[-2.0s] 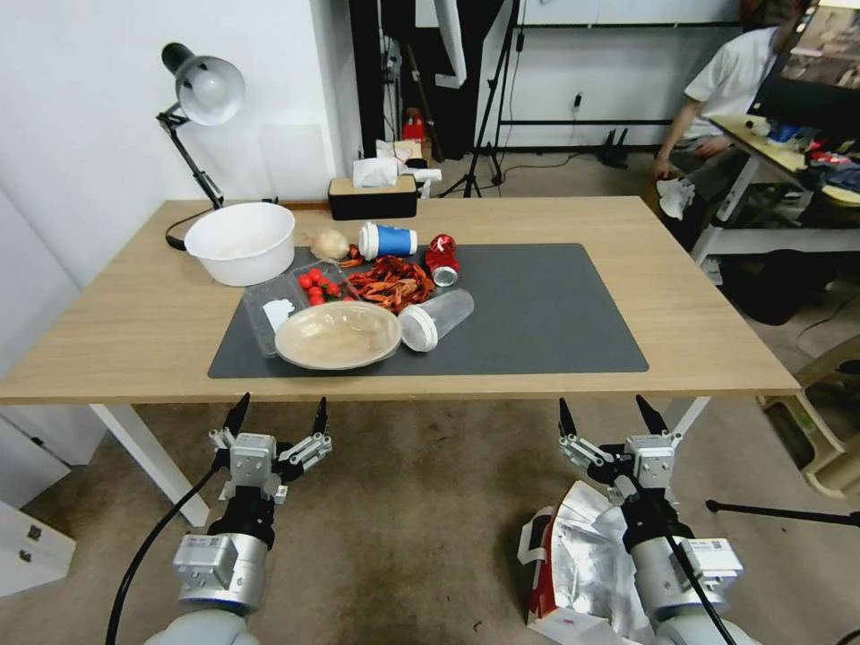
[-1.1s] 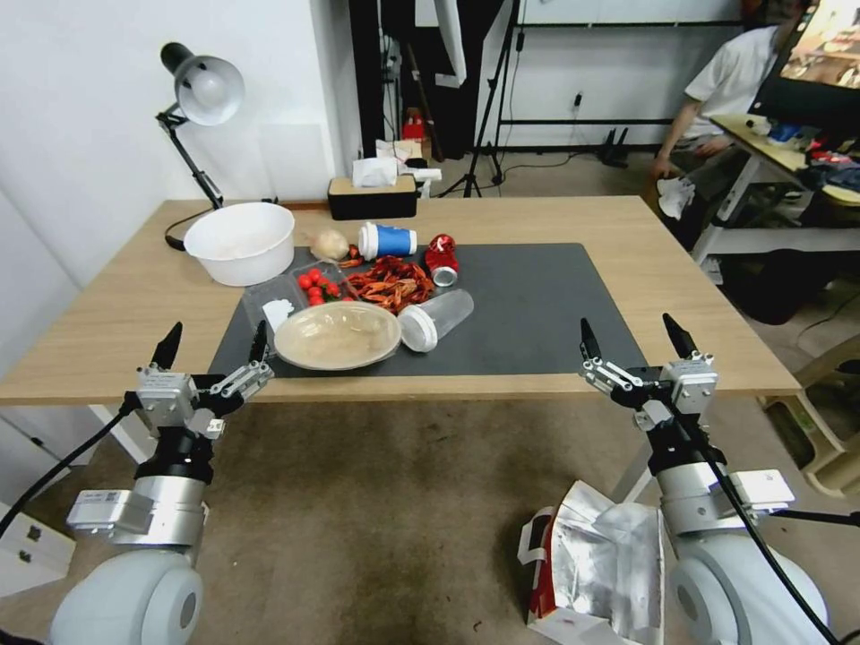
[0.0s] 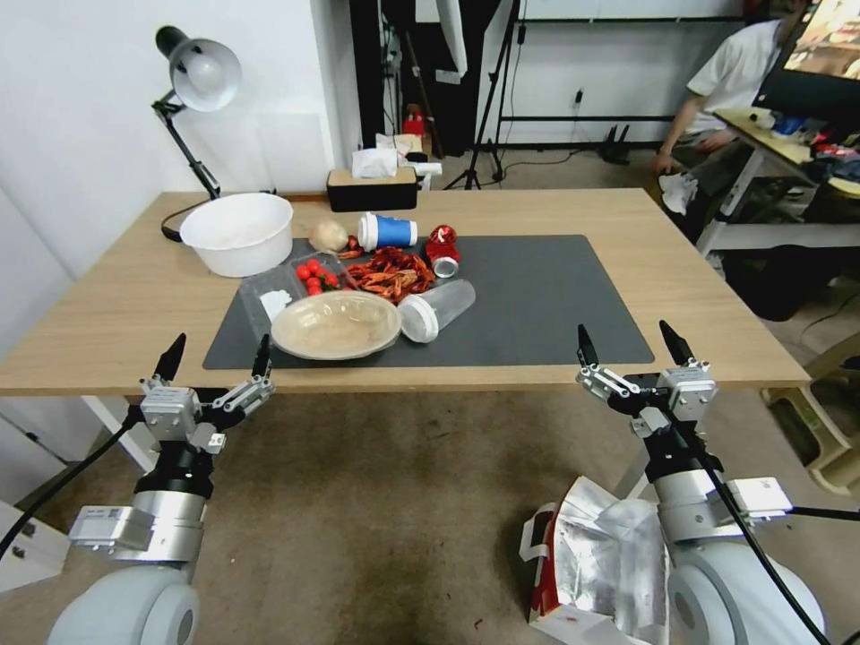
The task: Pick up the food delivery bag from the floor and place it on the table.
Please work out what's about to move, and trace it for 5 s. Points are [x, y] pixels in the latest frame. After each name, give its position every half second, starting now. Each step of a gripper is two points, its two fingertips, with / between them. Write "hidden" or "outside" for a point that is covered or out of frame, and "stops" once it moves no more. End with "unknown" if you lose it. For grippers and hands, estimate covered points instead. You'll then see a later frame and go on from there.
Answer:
red and white delivery bag: [598, 567] [601, 564] [604, 562] [607, 560] [610, 558] [613, 555] [616, 553] [619, 550] [623, 547] [627, 544] [632, 541]
robot's left gripper: [187, 335]/[268, 335] [193, 337]/[273, 338] [199, 338]/[278, 341] [201, 338]/[280, 342] [202, 339]/[281, 343] [199, 336]/[279, 340] [204, 336]/[284, 342] [207, 338]/[286, 344] [208, 340]/[287, 346] stops

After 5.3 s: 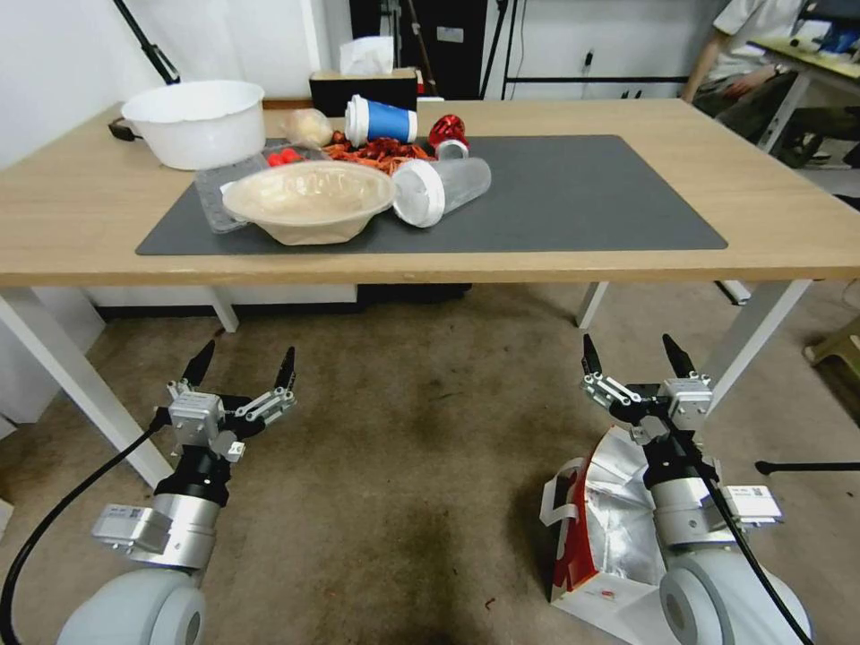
red and white delivery bag: [634, 540] [639, 536] [645, 533] [651, 530] [658, 526] [665, 522] stops
robot's left gripper: [217, 342]/[293, 348] [217, 342]/[294, 349] [215, 340]/[293, 347] [214, 340]/[293, 347] [214, 340]/[292, 347] [212, 345]/[291, 351] [210, 339]/[289, 344] [195, 340]/[277, 342] [192, 354]/[272, 354] [194, 359]/[272, 359] [194, 363]/[272, 362]
robot's right gripper: [665, 337]/[588, 337] [670, 334]/[592, 334] [673, 334]/[594, 334] [673, 335]/[594, 334] [673, 332]/[595, 332] [671, 332]/[594, 332] [671, 330]/[594, 329] [707, 335]/[624, 339] [794, 368]/[700, 370] [826, 375]/[729, 375] [849, 400]/[754, 396]

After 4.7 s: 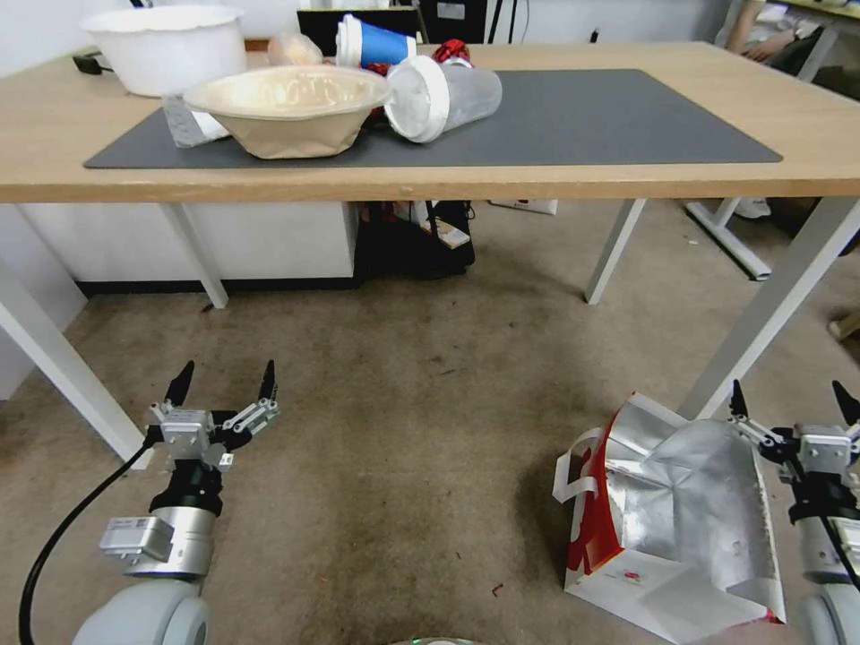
red and white delivery bag: [671, 519] [671, 519] [671, 519] [671, 519] [671, 519] [671, 520] [672, 519] [658, 506] [647, 500] [621, 500] [597, 499]
robot's left gripper: [196, 362]/[273, 362] [194, 364]/[271, 363] [192, 364]/[270, 362] [192, 365]/[270, 364] [193, 368]/[271, 367] [193, 367]/[271, 367] [192, 369]/[270, 368] [186, 367]/[264, 364] [178, 367]/[257, 361] [164, 367]/[245, 357] [164, 361]/[244, 352]
robot's right gripper: [837, 385]/[740, 383] [849, 413]/[757, 406] [831, 433]/[748, 422] [811, 442]/[734, 430] [780, 449]/[725, 438] [755, 452]/[739, 448] [748, 446]/[747, 446] [721, 428]/[721, 428] [688, 390]/[688, 390] [644, 371]/[643, 371] [614, 354]/[614, 354]

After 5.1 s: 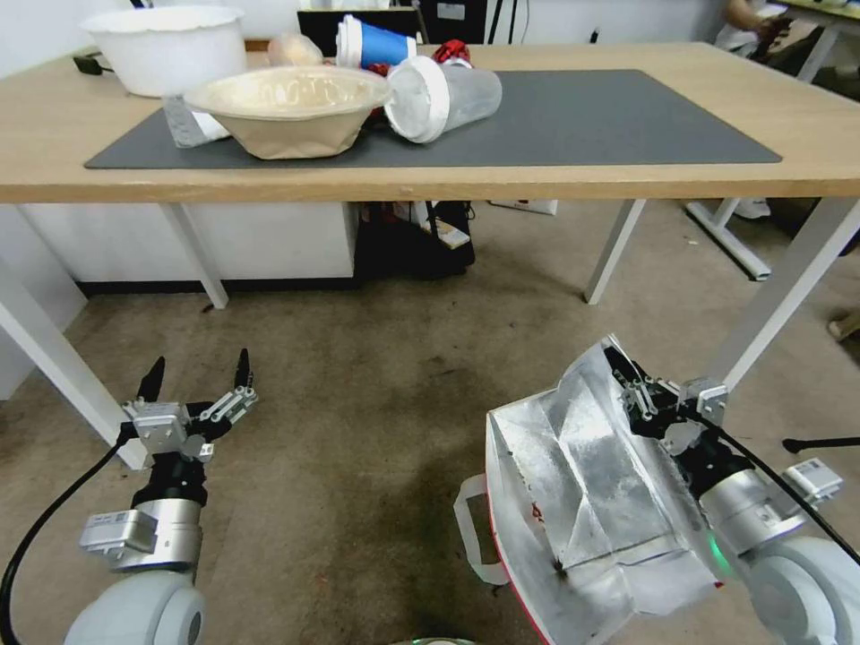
red and white delivery bag: [594, 499] [593, 493] [576, 488] [562, 487] [565, 496] [571, 506] [576, 512] stops
robot's right gripper: [610, 352]/[610, 352] [595, 334]/[595, 334] [575, 323]/[575, 324] [576, 338]/[576, 338] [598, 357]/[598, 357] [604, 371]/[604, 371] [614, 379]/[614, 380] [622, 380]/[622, 380] stops

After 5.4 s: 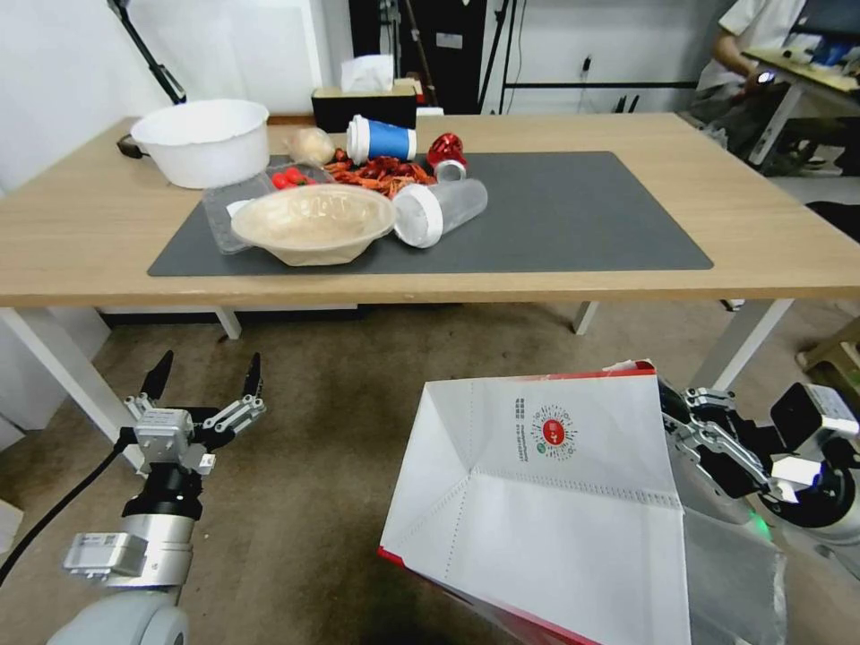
red and white delivery bag: [582, 515] [580, 518] [575, 519] [570, 520] [566, 521] [566, 522] [567, 523] [568, 522] [569, 521] [563, 513] [548, 490]
robot's right gripper: [625, 385]/[625, 385] [622, 387]/[622, 387] [622, 388]/[622, 389] [617, 393]/[617, 394] [612, 395]/[612, 396] [613, 397]/[613, 398] [613, 396]/[613, 396] [615, 394]/[615, 395] [615, 394]/[615, 395] [615, 390]/[615, 391] [630, 346]/[630, 346]

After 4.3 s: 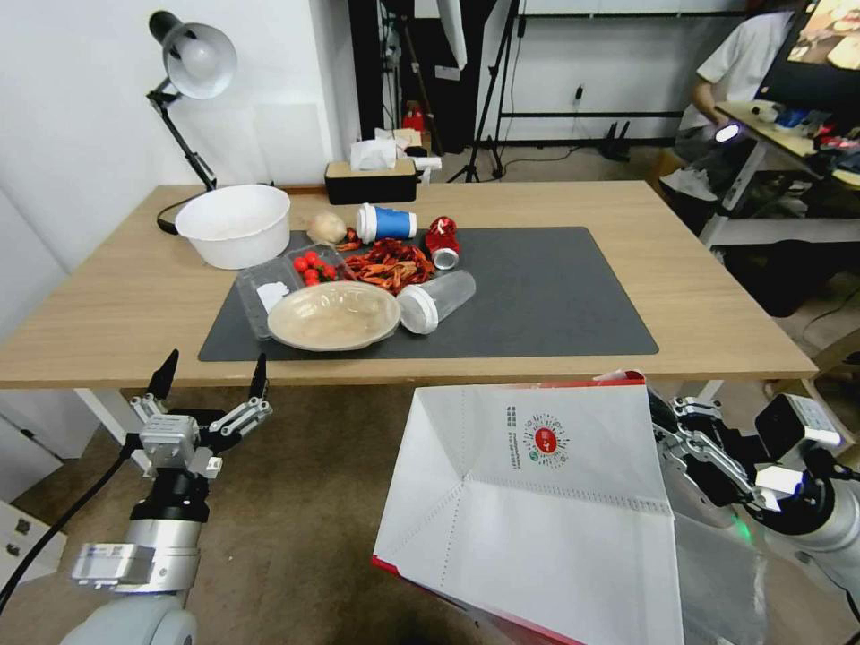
red and white delivery bag: [570, 520] [554, 502] [540, 466] [555, 380] [589, 292] [604, 244] [613, 223] [615, 216] [617, 213] [618, 210] [571, 210]
robot's right gripper: [615, 394]/[615, 394] [620, 366]/[620, 367] [638, 288]/[638, 288] [671, 168]/[671, 168] [727, 82]/[727, 82] [745, 56]/[745, 56] [749, 57]/[749, 57] [760, 84]/[760, 84] [750, 99]/[750, 98] [750, 105]/[736, 82] [753, 123]/[724, 87]

